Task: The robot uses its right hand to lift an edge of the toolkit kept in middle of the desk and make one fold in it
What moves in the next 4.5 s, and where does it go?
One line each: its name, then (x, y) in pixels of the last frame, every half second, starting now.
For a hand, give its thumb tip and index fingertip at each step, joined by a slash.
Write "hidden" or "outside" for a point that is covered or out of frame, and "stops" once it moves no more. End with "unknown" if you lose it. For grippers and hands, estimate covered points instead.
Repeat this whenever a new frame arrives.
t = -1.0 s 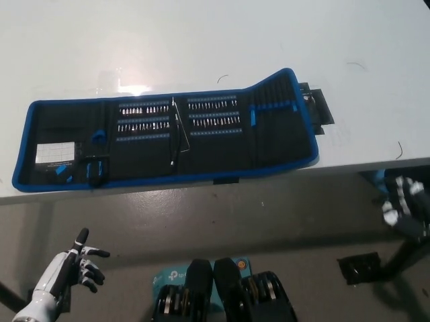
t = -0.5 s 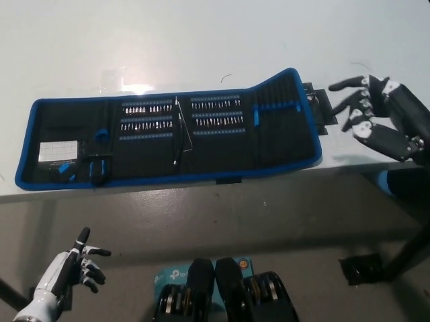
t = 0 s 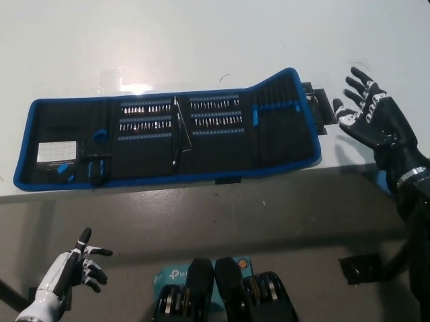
black toolkit case with blue trim: (169, 135) (168, 136) (163, 137) (156, 136) (157, 137) (144, 135) (117, 142) (104, 151) stops
left hand: (89, 229)/(112, 253) (89, 229)/(112, 253) (89, 226)/(113, 249) (90, 226)/(114, 249) (91, 223)/(116, 247) (91, 225)/(114, 248) (95, 222)/(118, 247) (98, 217)/(121, 241) stops
right hand: (337, 101)/(352, 69) (343, 119)/(364, 96) (298, 133)/(310, 107) (275, 133)/(290, 106) (280, 137)/(294, 122) (257, 119)/(267, 100) (205, 137)/(203, 117) (184, 164)/(182, 143) (184, 165)/(184, 139) (186, 166)/(189, 130)

